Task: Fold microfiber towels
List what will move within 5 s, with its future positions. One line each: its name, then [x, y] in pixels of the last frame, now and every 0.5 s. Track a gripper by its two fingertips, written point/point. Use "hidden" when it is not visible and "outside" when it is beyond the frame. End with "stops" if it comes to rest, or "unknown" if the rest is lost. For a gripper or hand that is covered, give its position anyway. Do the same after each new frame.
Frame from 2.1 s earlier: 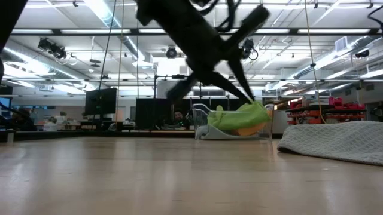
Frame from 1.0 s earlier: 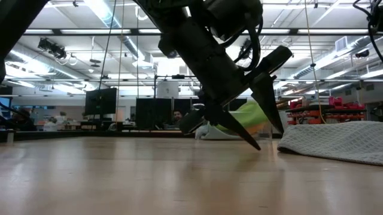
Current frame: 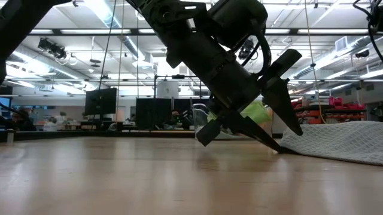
gray waffle-weave towel: [353, 142] [356, 140] [357, 131] [349, 119] [306, 116] [263, 114] [256, 113] [258, 112] [260, 111] [262, 110] [263, 109]
robot's left gripper: [277, 154]/[294, 137] [278, 147]/[287, 139] [305, 107]/[306, 106] [318, 60]/[318, 59] [273, 39]/[273, 39] [238, 40]/[239, 39] [240, 40]/[241, 40] [242, 40]/[242, 40] [247, 34]/[248, 33] [248, 32]/[249, 32] [249, 31]/[249, 30]
robot's right gripper: outside outside outside outside outside outside [275, 51]/[280, 57] [268, 53]/[273, 60] [250, 82]/[252, 86] [234, 62]/[235, 67] [223, 45]/[227, 53]

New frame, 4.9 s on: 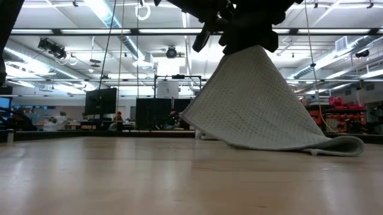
gray waffle-weave towel: [263, 109] [263, 108] [265, 105] [266, 104] stops
robot's left gripper: [248, 31]/[249, 31] [251, 28]/[251, 27] [255, 21]/[255, 20] [255, 19]/[256, 18] [256, 18]/[257, 16] [257, 17]/[258, 15] [257, 16]/[259, 12] stops
robot's right gripper: [221, 46]/[225, 54] [236, 61]/[237, 62] [224, 57]/[225, 57] [233, 55]/[233, 56] [248, 47]/[248, 48] [249, 43]/[249, 44] [247, 43]/[248, 44] [247, 43]/[248, 44] [247, 43]/[248, 44] [249, 43]/[249, 44] [257, 43]/[257, 43]

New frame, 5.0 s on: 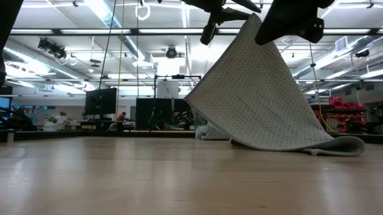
gray waffle-weave towel: [266, 102] [266, 102] [271, 98] [278, 91] [279, 89] [283, 91] [281, 90] [282, 87] [284, 84] [282, 87] [283, 87]
robot's left gripper: [257, 17]/[260, 10] [257, 16]/[260, 10] [260, 8]/[261, 7] outside outside outside outside outside outside stops
robot's right gripper: [257, 43]/[257, 43] [280, 38]/[280, 38] [283, 59]/[284, 60] [262, 73]/[264, 74] [235, 54]/[239, 59] [268, 81]/[268, 81] [302, 83]/[303, 83] [295, 56]/[296, 56] [298, 25]/[299, 26] [287, 42]/[288, 43] [286, 50]/[287, 51]

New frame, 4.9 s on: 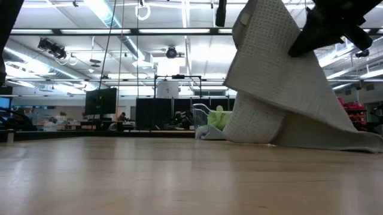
gray waffle-weave towel: [283, 88] [284, 86] [276, 87] [280, 85] [294, 82] [289, 78] [278, 73] [273, 70] [268, 67] [260, 66] [275, 75]
robot's right gripper: [291, 54]/[292, 55] [303, 61]/[303, 62] [274, 29]/[275, 31] [242, 23]/[247, 30] [267, 50]/[272, 54] [280, 67]/[285, 69] [311, 55]/[314, 57] [342, 82]/[344, 83] [308, 118]/[312, 119] [284, 117]/[285, 118] [299, 91]/[299, 91]

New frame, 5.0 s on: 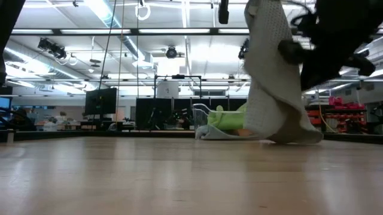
gray waffle-weave towel: [275, 75] [267, 81] [265, 87] [270, 88] [272, 88] [271, 87] [270, 87] [270, 86] [271, 85] [273, 85] [278, 80]
robot's left gripper: outside outside [262, 2]/[262, 2] [273, 9]/[273, 8] outside outside outside outside outside outside outside
robot's right gripper: [299, 91]/[299, 91] [288, 15]/[290, 17] [265, 6]/[273, 13] [298, 10]/[306, 18] [277, 8]/[286, 16] [264, 6]/[273, 14] [262, 5]/[268, 11] [263, 5]/[266, 7] [272, 4]/[272, 5] [308, 10]/[308, 10] [324, 13]/[325, 13]

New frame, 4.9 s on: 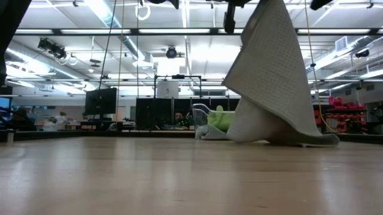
gray waffle-weave towel: [273, 81] [298, 77] [299, 70] [299, 66] [291, 70] [289, 70] [289, 69] [291, 66] [291, 64] [293, 69] [298, 78]
robot's right gripper: [312, 9]/[312, 9] [377, 58]/[378, 59] outside [382, 120]/outside [362, 116]/[367, 124] [353, 127]/[359, 132] [349, 125]/[355, 130] [364, 124]/[371, 129] [346, 113]/[351, 118] [332, 118]/[338, 123] [306, 113]/[307, 113]

